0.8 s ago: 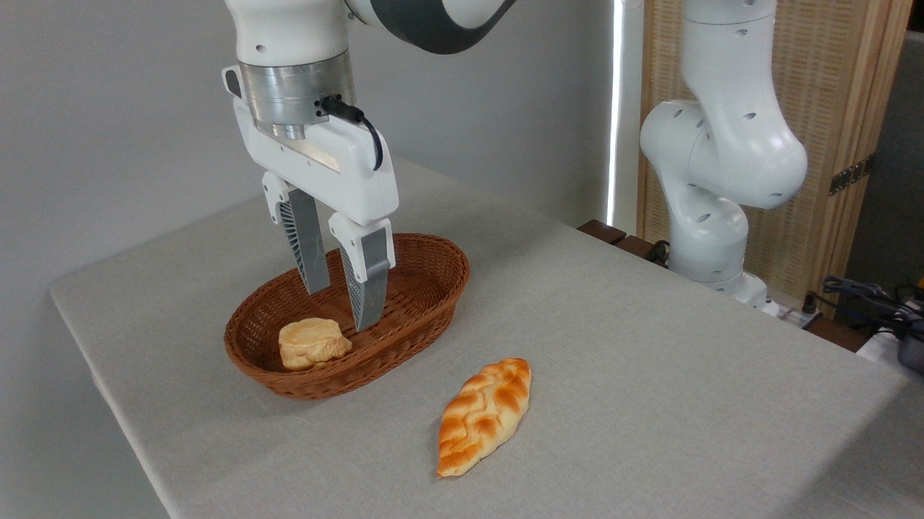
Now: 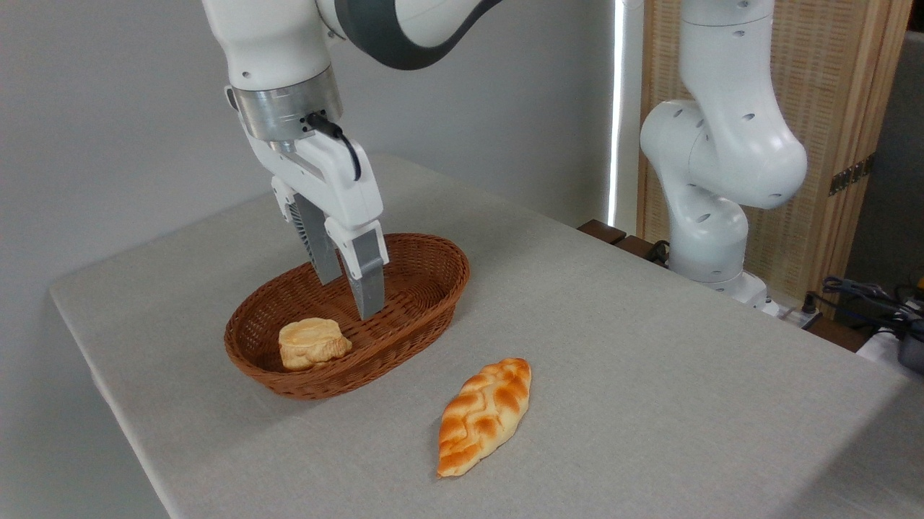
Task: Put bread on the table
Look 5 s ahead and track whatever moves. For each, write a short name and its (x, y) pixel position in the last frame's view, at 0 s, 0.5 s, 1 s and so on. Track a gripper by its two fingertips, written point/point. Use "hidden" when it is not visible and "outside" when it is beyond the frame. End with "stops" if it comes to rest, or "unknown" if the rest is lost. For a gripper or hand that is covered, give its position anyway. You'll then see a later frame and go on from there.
small round bread roll: (313, 345) (313, 345) (313, 345) (313, 345) (313, 346) (309, 341) (307, 335) (327, 341) (352, 362) (380, 388) (407, 414)
robot gripper: (331, 280)/(371, 316) (310, 297)/(341, 332) (299, 324)/(325, 353) (297, 329)/(322, 358) (302, 338)/(318, 358) (299, 334)/(312, 350) (296, 324)/(311, 341) (310, 323)/(335, 343) (333, 339)/(364, 364) (358, 358)/(394, 389) (383, 378)/(424, 415)

